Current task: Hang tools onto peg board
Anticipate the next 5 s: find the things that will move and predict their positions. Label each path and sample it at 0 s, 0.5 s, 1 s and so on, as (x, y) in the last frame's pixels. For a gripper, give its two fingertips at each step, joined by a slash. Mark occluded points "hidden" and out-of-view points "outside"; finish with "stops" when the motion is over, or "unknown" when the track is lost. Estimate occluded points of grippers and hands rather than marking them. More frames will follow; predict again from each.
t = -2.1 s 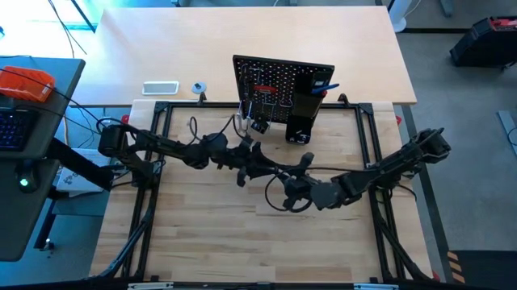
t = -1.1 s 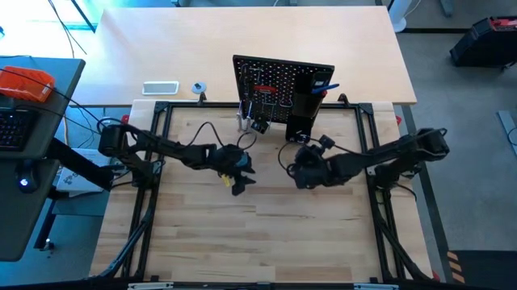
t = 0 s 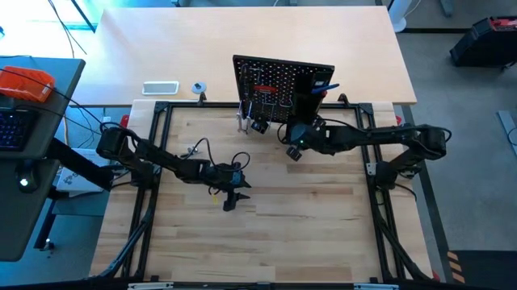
robot's left gripper: (250, 188)/(250, 197) (250, 188)/(250, 197) (245, 182)/(245, 192) (227, 159)/(231, 168) (204, 143)/(211, 150) (199, 138)/(206, 145) (195, 138)/(202, 145) (197, 137)/(204, 144) (208, 140)/(214, 147) (200, 138)/(207, 143) (193, 139)/(200, 141)
robot's right gripper: (294, 135)/(296, 132) (293, 137)/(298, 130) (290, 142)/(296, 134) (287, 157)/(291, 148) (288, 172)/(291, 162) (294, 178)/(296, 168) (296, 180)/(299, 171) (296, 182)/(299, 172) (295, 181)/(298, 172) (286, 182)/(289, 172) (282, 192)/(284, 182)

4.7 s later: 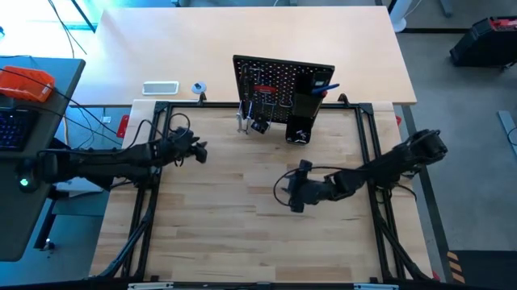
robot's left gripper: (200, 138)/(207, 142) (191, 137)/(197, 139) (185, 137)/(191, 140) (183, 145)/(190, 148) (184, 148)/(191, 151) (190, 150)/(193, 152) (193, 149)/(195, 151) (222, 154)/(223, 156) (246, 179)/(246, 181) (261, 193)/(260, 194) (269, 198)/(267, 199)
robot's right gripper: (281, 187)/(283, 178) (281, 192)/(283, 183) (280, 193)/(282, 183) (281, 195)/(281, 185) (280, 195)/(281, 185) (280, 195)/(281, 185) (280, 195)/(281, 185) (275, 201)/(274, 191) (266, 196)/(265, 185) (264, 200)/(263, 188) (266, 201)/(264, 190)

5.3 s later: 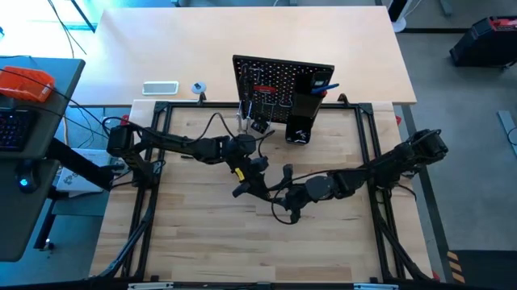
small metal socket: hidden hidden hidden (283, 175) hidden hidden hidden hidden hidden hidden (292, 139)
robot's left gripper: (269, 197)/(268, 199) (270, 195)/(268, 197) (272, 189)/(269, 195) (265, 176)/(263, 183) (247, 175)/(247, 183) (239, 187)/(239, 195) (237, 190)/(236, 199) (225, 181)/(225, 190) (206, 157)/(210, 164) (195, 143)/(201, 149) (191, 141)/(198, 147)
robot's right gripper: (266, 199)/(265, 191) (266, 197)/(265, 192) (268, 193)/(268, 188) (281, 179)/(282, 173) (297, 157)/(299, 152) (299, 140)/(302, 135) (296, 136)/(299, 132) (294, 134)/(298, 129) (289, 144)/(294, 137) (279, 163)/(283, 154) (278, 179)/(280, 170)

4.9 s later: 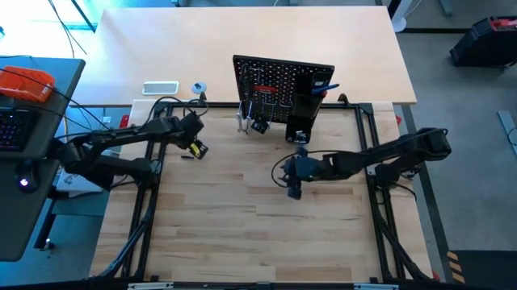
small metal socket: hidden hidden hidden hidden hidden hidden (258, 161) (262, 166) (266, 170) stops
robot's left gripper: (191, 141)/(198, 147) (191, 144)/(198, 149) (194, 147)/(198, 151) (196, 148)/(199, 151) (213, 146)/(216, 150) (244, 156)/(245, 160) (263, 163)/(262, 167) (269, 173)/(267, 177) stops
robot's right gripper: (278, 177)/(280, 168) (279, 183)/(280, 173) (279, 182)/(280, 172) (279, 181)/(281, 171) (286, 179)/(288, 170) (292, 179)/(296, 169) (282, 186)/(285, 176) (274, 186)/(277, 175) (271, 186)/(273, 177) (269, 186)/(270, 177) (266, 182)/(267, 173)

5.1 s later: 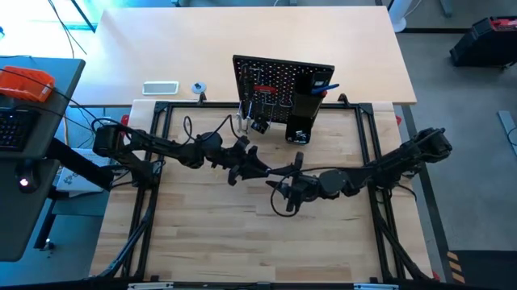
small metal socket: (268, 171) hidden hidden hidden (271, 173) (289, 168) hidden hidden hidden hidden hidden
robot's left gripper: (271, 171)/(269, 175) (272, 170)/(270, 173) (272, 170)/(270, 173) (272, 170)/(270, 173) (272, 168)/(270, 173) (271, 171)/(268, 179) (262, 187)/(259, 196) (261, 193)/(258, 202) (259, 195)/(256, 205) (257, 194)/(255, 203) (254, 192)/(252, 202)
robot's right gripper: (266, 181)/(267, 172) (258, 176)/(259, 169) (261, 177)/(262, 171) (264, 174)/(265, 171) (267, 172)/(268, 170) (288, 168)/(290, 165) (300, 155)/(301, 153) (296, 137)/(297, 135) (295, 129)/(297, 126) (293, 131)/(296, 127) (289, 136)/(295, 129)

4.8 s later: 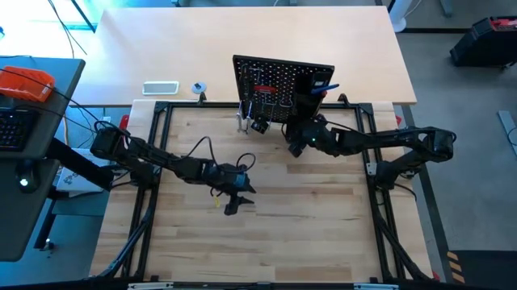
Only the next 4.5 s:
robot's left gripper: (255, 193)/(254, 202) (254, 192)/(253, 201) (254, 192)/(253, 201) (254, 192)/(253, 201) (255, 192)/(253, 201) (255, 192)/(253, 201) (255, 192)/(253, 201) (260, 190)/(259, 200) (244, 171)/(245, 180) (216, 151)/(219, 160)
robot's right gripper: (291, 133)/(297, 126) (286, 146)/(292, 138) (283, 165)/(287, 156) (280, 174)/(284, 164) (274, 179)/(278, 170) (272, 179)/(276, 169) (273, 179)/(276, 170) (273, 180)/(276, 171) stops

